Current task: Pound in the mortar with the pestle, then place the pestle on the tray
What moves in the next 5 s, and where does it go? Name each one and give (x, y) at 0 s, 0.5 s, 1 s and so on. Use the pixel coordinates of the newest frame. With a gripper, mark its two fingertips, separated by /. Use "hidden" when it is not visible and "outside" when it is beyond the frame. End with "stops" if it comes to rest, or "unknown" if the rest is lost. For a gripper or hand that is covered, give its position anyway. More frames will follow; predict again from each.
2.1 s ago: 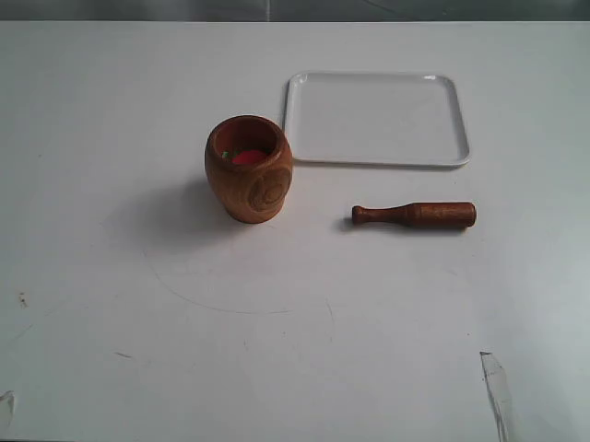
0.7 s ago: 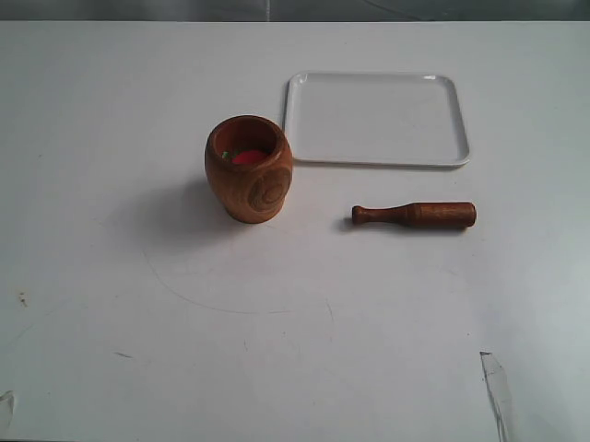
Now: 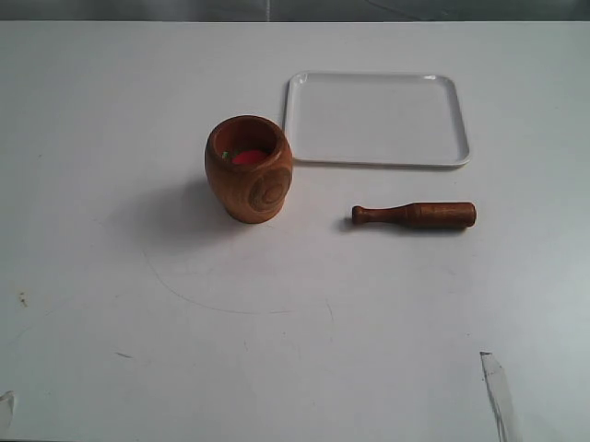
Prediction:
brown wooden pestle: (414, 215) (414, 215) (414, 215) (414, 215) (414, 215) (416, 218) (419, 221) (413, 154) (421, 79) (430, 4) (361, 43)
robot's right gripper: outside outside (428, 143)/(428, 143) (404, 230)/(405, 217) (381, 226)/(387, 190) (371, 237)/(375, 203) (370, 230)/(371, 217) (366, 151)/(371, 136) outside outside outside

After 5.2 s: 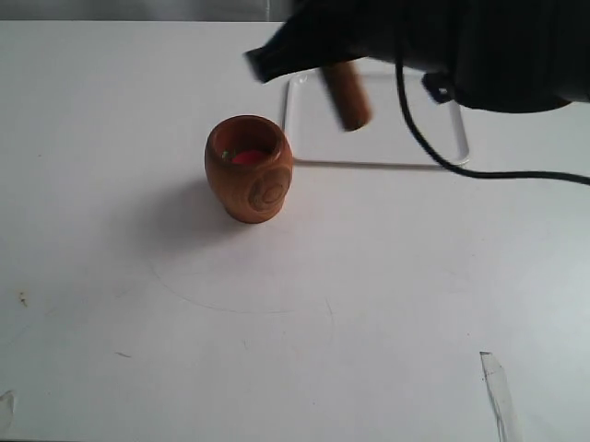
brown wooden pestle: (334, 59) (274, 139) (279, 4) (233, 60) (221, 109) (235, 117) (244, 89) (244, 70) (240, 44) (235, 103) (231, 61)
robot's right gripper: (307, 6)/outside (221, 96)/(240, 89) outside (186, 31)/(204, 21) (202, 95)/(217, 85) (212, 2)/outside (209, 25)/(227, 17) (216, 71)/(231, 62) outside (208, 77)/(223, 67) (194, 36)/(210, 26)

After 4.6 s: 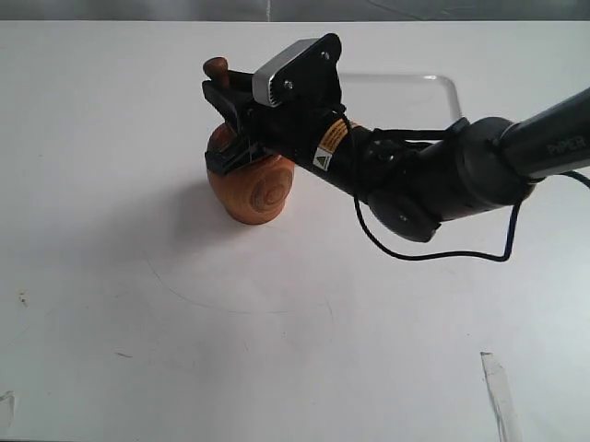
brown wooden pestle: (233, 120) (230, 46) (383, 35) (398, 91) (389, 104) (387, 109) (385, 113) (372, 122) (357, 135) (350, 139) (349, 132)
robot's right gripper: (208, 91)/(223, 81) outside (338, 1)/outside (363, 66)/(375, 55) (358, 90)/(368, 80) (353, 100)/(378, 81) (357, 24)/(357, 24) outside (465, 51)/(465, 51) (470, 49)/(470, 49) outside

